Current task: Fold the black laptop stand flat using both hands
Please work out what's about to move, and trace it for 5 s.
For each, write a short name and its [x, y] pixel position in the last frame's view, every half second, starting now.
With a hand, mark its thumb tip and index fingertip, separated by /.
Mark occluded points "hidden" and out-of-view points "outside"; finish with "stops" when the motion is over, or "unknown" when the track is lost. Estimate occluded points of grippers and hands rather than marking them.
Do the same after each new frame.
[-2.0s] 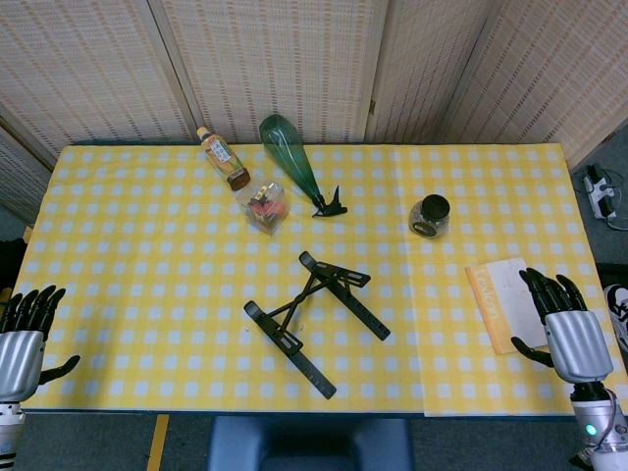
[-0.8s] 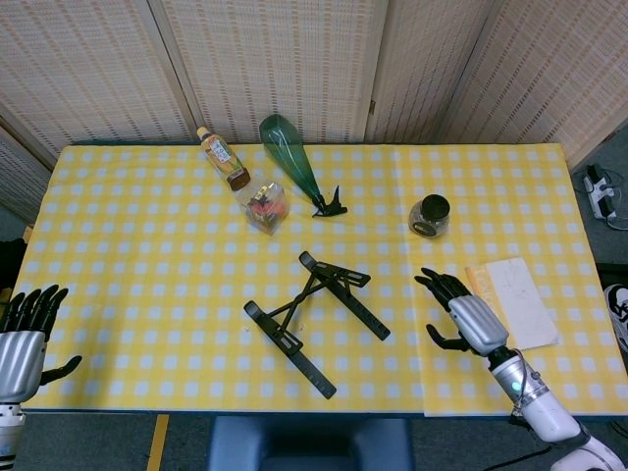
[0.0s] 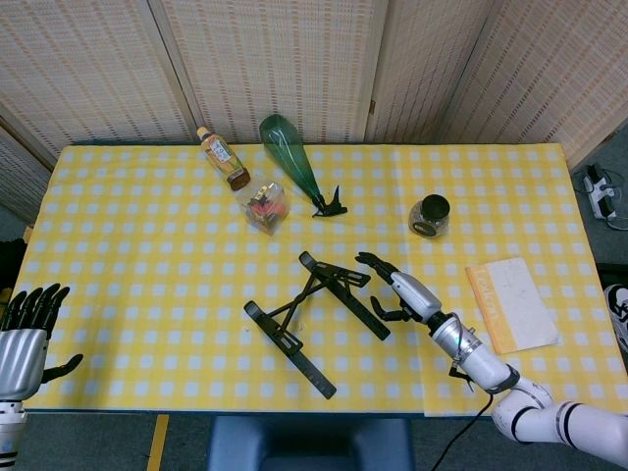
black laptop stand: [313, 318] [299, 336] [298, 339] [298, 338] [298, 334] [295, 324] [295, 320] stops
left robot hand: [82, 355]/[69, 287] [82, 354]/[68, 287] [87, 353]/[76, 287] [89, 352]/[77, 285] [85, 353]/[71, 286] [92, 344]/[81, 277] [114, 334]/[106, 266] [159, 333]/[157, 263] [217, 334]/[222, 264] [241, 323]/[245, 256] [241, 312]/[245, 253]
right robot hand: [372, 297]/[355, 258] [361, 356]/[329, 299] [367, 344]/[345, 297] [349, 311]/[332, 261] [322, 295]/[302, 242] [314, 282]/[294, 225] [316, 277]/[297, 219] [323, 277]/[303, 218] [343, 271]/[331, 215] [365, 275]/[357, 219] [370, 278]/[362, 223]

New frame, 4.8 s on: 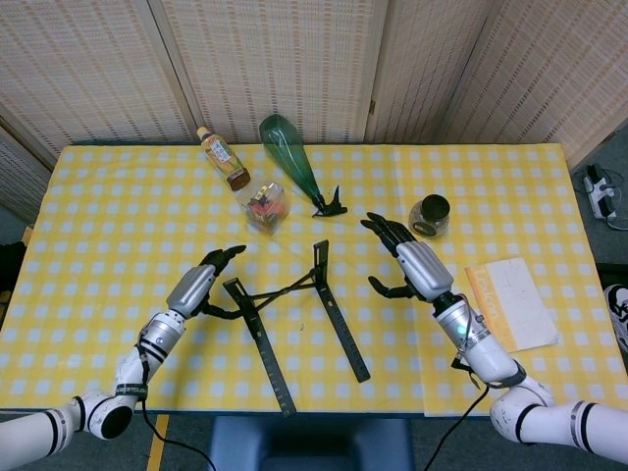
black laptop stand: [297, 319] [296, 318] [293, 317] [283, 318] [282, 313] [282, 312] [281, 310] [281, 307] [282, 311] [281, 325] [285, 330]
left robot hand: [241, 313]/[245, 247] [240, 309]/[244, 261] [238, 305]/[241, 273] [232, 297]/[232, 276] [223, 291]/[223, 265] [214, 293]/[214, 262] [211, 295]/[212, 262] [210, 294]/[210, 261] [208, 293]/[207, 261] [195, 291]/[194, 256] [182, 289]/[182, 249]
right robot hand: [369, 278]/[361, 222] [371, 279]/[363, 224] [372, 284]/[364, 230] [367, 296]/[355, 246] [350, 286]/[341, 238] [327, 281]/[320, 241] [318, 279]/[314, 245] [318, 276]/[317, 244] [316, 276]/[310, 249] [320, 308]/[306, 267] [348, 340]/[323, 295]

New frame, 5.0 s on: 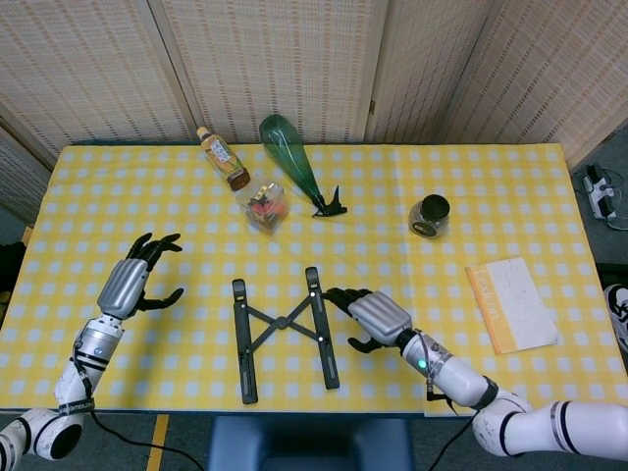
left robot hand: [182, 289]/[182, 249] [198, 291]/[209, 239] [216, 303]/[233, 250] [227, 312]/[247, 259] [232, 317]/[251, 264] [234, 320]/[253, 266] [237, 323]/[255, 269] [237, 324]/[255, 270] [246, 330]/[264, 276] [248, 331]/[266, 275] [234, 323]/[247, 264]
right robot hand: [348, 340]/[323, 295] [352, 350]/[316, 312] [338, 347]/[318, 326] [329, 339]/[314, 322] [326, 340]/[309, 323] [322, 347]/[304, 332] [315, 354]/[295, 338] [310, 353]/[290, 337] [303, 355]/[283, 337] [295, 357]/[273, 339] [290, 358]/[266, 341]

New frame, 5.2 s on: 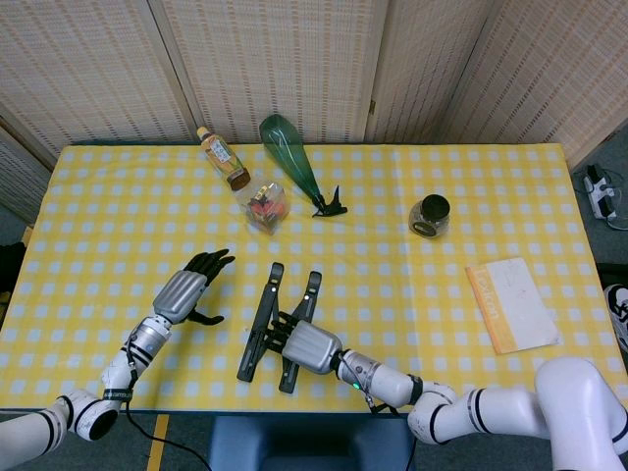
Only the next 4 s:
left robot hand: [224, 318]/[234, 258] [212, 317]/[220, 257] [206, 317]/[212, 256] [204, 317]/[210, 257] [204, 319]/[210, 258] [202, 315]/[207, 255] [182, 303]/[183, 241] [127, 305]/[116, 240] [93, 317]/[75, 252]
right robot hand: [289, 358]/[264, 341] [279, 359]/[245, 345] [272, 359]/[237, 345] [267, 355]/[230, 341] [263, 356]/[234, 342] [262, 352]/[233, 336] [281, 342]/[246, 313] [402, 329]/[372, 274] [477, 331]/[466, 266]

